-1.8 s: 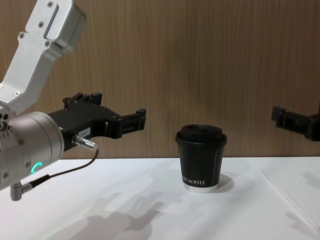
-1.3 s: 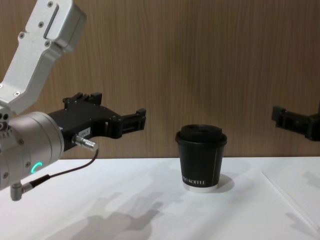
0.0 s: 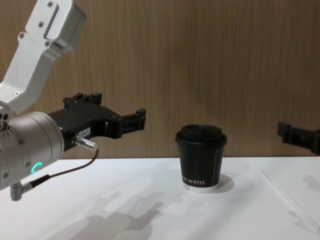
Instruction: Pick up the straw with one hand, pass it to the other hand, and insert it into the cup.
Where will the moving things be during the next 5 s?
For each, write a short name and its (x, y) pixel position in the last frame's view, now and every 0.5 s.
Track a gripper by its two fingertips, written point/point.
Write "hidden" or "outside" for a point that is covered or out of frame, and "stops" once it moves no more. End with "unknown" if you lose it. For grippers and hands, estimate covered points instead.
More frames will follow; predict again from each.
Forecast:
right gripper: (282, 128)/(319, 122) (286, 149)/(319, 142) (284, 167)/(319, 159) (280, 183)/(319, 173) (277, 195)/(318, 184) (281, 201)/(319, 192) (283, 206)/(319, 197) (283, 208)/(319, 200) (283, 210)/(319, 202) (282, 212)/(319, 203) (282, 214)/(319, 205)

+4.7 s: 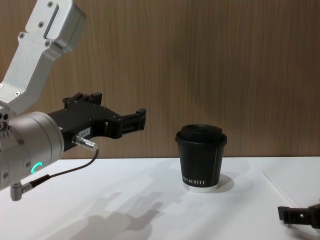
white straw: (291, 200) (291, 200) (291, 200) (285, 199) (275, 196) (278, 192) (288, 181) (302, 146) (300, 107) (281, 77) (256, 54)
right gripper: (282, 213)/(319, 204) (282, 215)/(319, 206) (287, 215)/(318, 208) (295, 215)/(313, 210) (303, 215)/(309, 212) (307, 211)/(311, 209) (313, 204)/(316, 203) outside outside outside outside

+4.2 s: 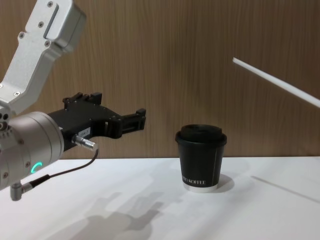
white straw: (296, 91) (271, 68) (246, 45) (235, 35) (232, 34) stops
left gripper: (142, 113)/(98, 97) (142, 113)/(98, 97) (142, 113)/(98, 97) (142, 113)/(98, 97) (142, 113)/(98, 97) (142, 113)/(98, 97) (153, 111)/(111, 98) (166, 102)/(127, 95) (175, 87)/(139, 86) (179, 63)/(148, 68) (187, 36)/(157, 48)
right gripper: outside outside (294, 64)/(297, 61) (289, 63)/(292, 60) (284, 61)/(287, 58) stops

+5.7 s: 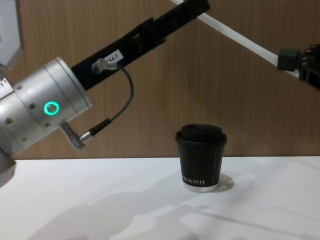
white straw: (232, 34) (232, 34) (232, 34) (232, 34) (231, 34) (231, 34) (228, 42) (220, 44) (210, 46) (198, 45) (189, 42)
left gripper: (204, 4)/(171, 23) (206, 2)/(176, 19) (208, 1)/(180, 14) (207, 0)/(185, 11) (204, 0)/(190, 8) (201, 0)/(195, 5) (201, 1)/(196, 4) (200, 3)/(195, 5) (199, 5)/(194, 6) (195, 6)/(190, 6) (190, 9)/(186, 9)
right gripper: (282, 61)/(286, 58) (282, 61)/(286, 58) (282, 61)/(286, 58) (282, 61)/(285, 57) (282, 61)/(285, 57) (281, 61)/(285, 57) (273, 67)/(283, 51) (270, 72)/(285, 47) (268, 76)/(288, 44) (267, 79)/(290, 42) (267, 79)/(290, 42)

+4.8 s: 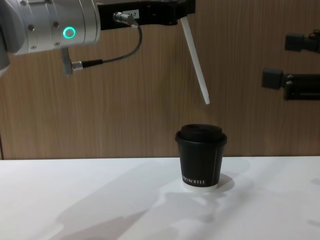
white straw: (190, 41) (186, 43) (189, 51) (187, 56) (186, 61) (186, 66) (189, 73) (192, 109) (191, 123) stops
left gripper: (191, 6)/(186, 5) (190, 14)/(185, 13) (194, 24)/(190, 23) (193, 32)/(189, 30) (193, 39)/(189, 38) (193, 46)/(189, 44) (195, 52)/(190, 50) (202, 57)/(193, 54) (211, 61)/(189, 53) (218, 64)/(187, 52) (219, 63)/(185, 50)
right gripper: (267, 79)/(290, 42) (267, 79)/(290, 42) (267, 79)/(290, 42) (267, 79)/(290, 42) (267, 79)/(290, 42) (267, 79)/(290, 42) (267, 79)/(290, 42) (267, 79)/(290, 42) (267, 79)/(290, 42) (268, 65)/(292, 32) (272, 22)/(298, 10)

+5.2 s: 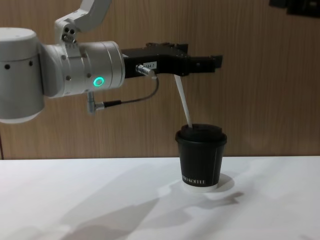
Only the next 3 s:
left gripper: (218, 61)/(185, 49) (219, 47)/(184, 36) (220, 35)/(182, 26) (219, 26)/(180, 18) (218, 22)/(179, 15) stops

